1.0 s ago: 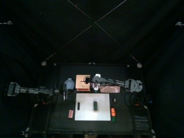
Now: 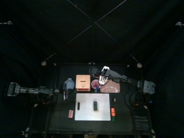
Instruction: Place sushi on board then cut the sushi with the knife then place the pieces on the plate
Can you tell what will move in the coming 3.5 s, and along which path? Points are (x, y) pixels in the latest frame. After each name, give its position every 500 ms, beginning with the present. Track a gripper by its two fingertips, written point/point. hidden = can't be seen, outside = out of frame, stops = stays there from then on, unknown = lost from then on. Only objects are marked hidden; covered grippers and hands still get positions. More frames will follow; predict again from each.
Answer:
red knife: (98, 78) (100, 84) (101, 90) (100, 95) (98, 96) (97, 97) stops
robot's left gripper: (76, 91)/(76, 91) (75, 90)/(75, 90) (75, 90)/(75, 90) (79, 91)/(79, 93) (83, 91)/(82, 98) (87, 93)/(87, 100) (90, 94)/(90, 101) (90, 95)/(90, 101)
robot's right gripper: (102, 77)/(102, 77) (106, 83)/(106, 82) (107, 91)/(107, 91) (106, 96)/(106, 95) (103, 98)/(103, 97) (102, 98)/(102, 97) stops

